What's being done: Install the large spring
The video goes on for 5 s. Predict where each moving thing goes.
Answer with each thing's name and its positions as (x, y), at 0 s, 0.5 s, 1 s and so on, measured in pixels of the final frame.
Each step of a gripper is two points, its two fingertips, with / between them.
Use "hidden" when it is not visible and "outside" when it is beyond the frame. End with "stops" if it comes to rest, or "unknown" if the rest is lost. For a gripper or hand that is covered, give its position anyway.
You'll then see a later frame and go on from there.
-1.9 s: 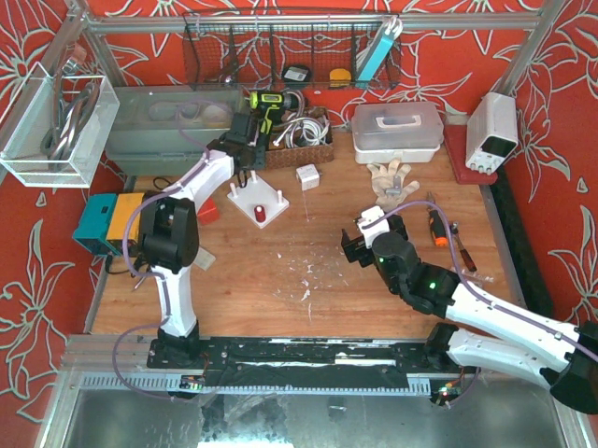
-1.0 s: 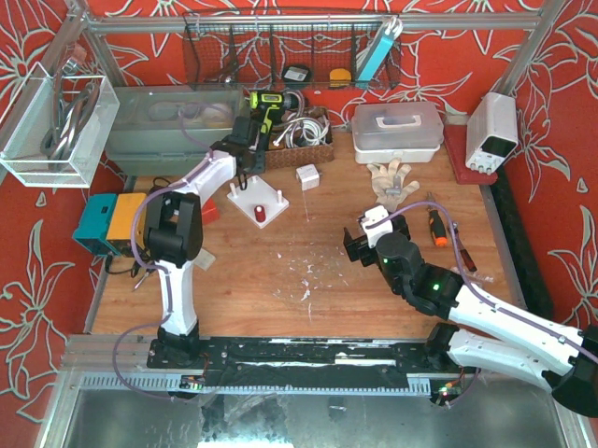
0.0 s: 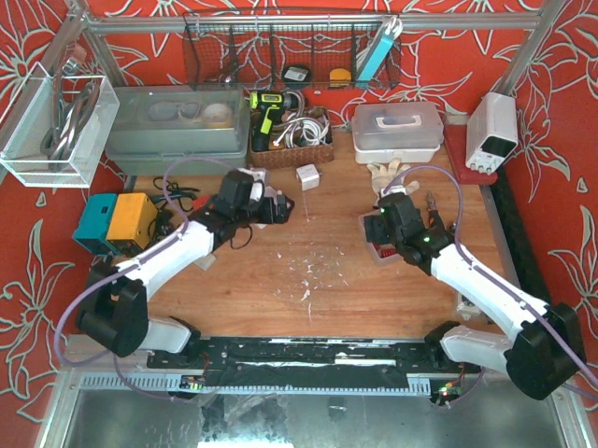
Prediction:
red coil spring: (374, 241) (374, 241) (374, 241) (374, 241) (374, 236) (374, 236) (374, 226) (353, 211) (330, 223) (311, 230) (309, 230)
robot's left gripper: (262, 202)/(292, 203) (262, 234)/(289, 238) (269, 231)/(294, 236) (266, 224)/(291, 230) (264, 224)/(290, 230) (263, 222)/(289, 229) (258, 223)/(285, 227) (271, 225)/(290, 227) (286, 209)/(301, 214) (298, 222)/(310, 226) (303, 224)/(308, 226)
robot's right gripper: (371, 221)/(403, 216) (385, 226)/(398, 224) (380, 233)/(394, 230) (371, 239)/(385, 237) (374, 242)/(386, 240) (375, 244)/(386, 242) (375, 233)/(386, 230) (350, 222)/(360, 214) (315, 233)/(324, 224) (305, 238)/(314, 229) (303, 240)/(312, 231)

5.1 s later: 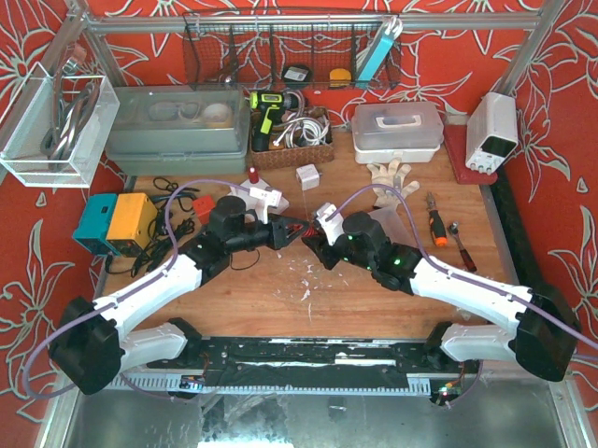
red coil spring: (308, 230) (300, 222) (280, 198) hidden hidden hidden (234, 192) hidden (234, 192) stops
robot's left gripper: (303, 224)/(308, 226) (296, 218)/(302, 219) (260, 181)/(270, 181) (225, 175)/(234, 173) (224, 171)/(233, 169) (226, 178)/(234, 177) (220, 175)/(242, 171) (253, 200)/(284, 201) (256, 227)/(286, 234) (259, 226)/(289, 235) (259, 223)/(289, 233)
robot's right gripper: (303, 240)/(312, 231) (301, 242)/(325, 220) (337, 237)/(371, 218) (341, 238)/(375, 220) (343, 237)/(376, 219) (341, 237)/(374, 219) (341, 236)/(374, 219) (363, 214)/(399, 213) (384, 225)/(400, 233) (386, 237)/(395, 245) (382, 240)/(393, 250)

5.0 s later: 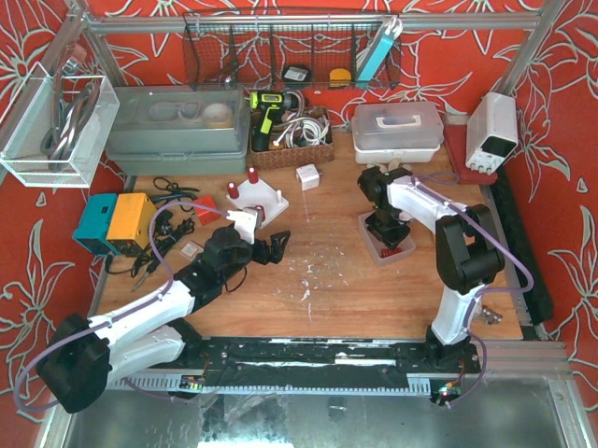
red coil spring: (391, 252) (391, 252) (382, 249) (383, 244) (384, 237) (372, 225) (338, 228) (328, 232) (321, 238) (320, 239) (312, 230)
robot's left gripper: (259, 223)/(289, 233) (259, 223)/(289, 233) (259, 223)/(289, 233) (258, 223)/(288, 232) (254, 222)/(285, 230) (248, 223)/(280, 227) (278, 217)/(298, 221) (298, 218)/(309, 223) (311, 228)/(324, 233) (317, 232)/(324, 235) (311, 226)/(318, 228)
robot's right gripper: (382, 240)/(393, 250) (379, 244)/(391, 254) (382, 250)/(390, 258) (382, 250)/(389, 258) (380, 242)/(388, 249) (377, 219)/(387, 223) (332, 236)/(341, 230) (320, 241)/(328, 233) (314, 245)/(322, 236) (314, 246)/(322, 237) (316, 243)/(336, 224)

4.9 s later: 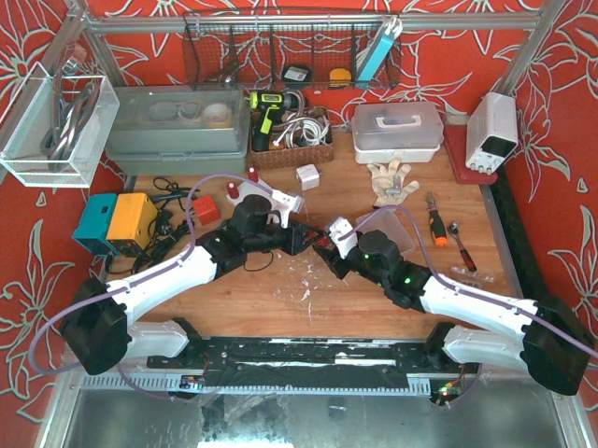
red coil spring: (320, 238) (295, 211) hidden hidden hidden hidden (279, 199) stops
robot's left gripper: (315, 231)/(322, 234) (290, 204)/(299, 205) (272, 186)/(282, 187) (275, 185)/(284, 185) (274, 183)/(283, 184) (270, 183)/(289, 184) (247, 181)/(280, 183) (196, 218)/(232, 219) (197, 223)/(231, 224) (195, 216)/(228, 216) (195, 216)/(228, 216)
robot's right gripper: (314, 246)/(326, 233) (334, 229)/(368, 212) (348, 225)/(385, 213) (350, 224)/(387, 213) (350, 224)/(386, 213) (350, 224)/(387, 213) (367, 215)/(406, 209) (412, 208)/(451, 208) (411, 216)/(446, 214) (411, 215)/(446, 214) (407, 212)/(442, 211)

